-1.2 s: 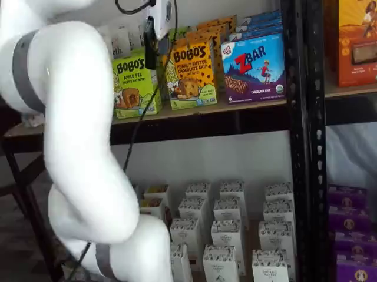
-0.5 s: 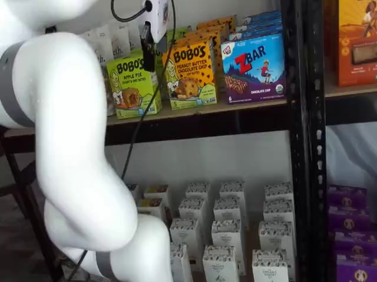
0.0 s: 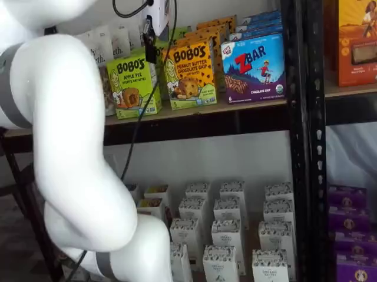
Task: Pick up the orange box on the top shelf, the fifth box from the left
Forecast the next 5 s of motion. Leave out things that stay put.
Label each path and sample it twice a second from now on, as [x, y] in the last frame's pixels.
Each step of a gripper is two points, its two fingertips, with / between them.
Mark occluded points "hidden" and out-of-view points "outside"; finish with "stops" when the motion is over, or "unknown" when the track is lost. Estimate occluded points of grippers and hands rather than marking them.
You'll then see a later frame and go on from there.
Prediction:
gripper: [154, 59]/[165, 40] [169, 50]/[178, 30] [181, 51]/[189, 31] [186, 53]/[193, 36] [189, 54]/[196, 38] [192, 58]/[199, 44] [193, 62]/[199, 49] [193, 67]/[200, 53] [194, 67]/[199, 56] stops

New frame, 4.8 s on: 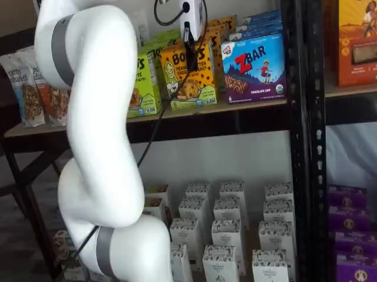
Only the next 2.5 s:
orange Bobo's peanut butter chocolate chip box: [189, 75] [189, 75] [189, 75] [185, 73] [177, 71] [168, 68]
gripper: [194, 67]/[199, 57] [194, 66]/[199, 56] [195, 66]/[198, 59] [193, 63]/[195, 58] [181, 58]/[184, 53] [169, 61]/[173, 55]

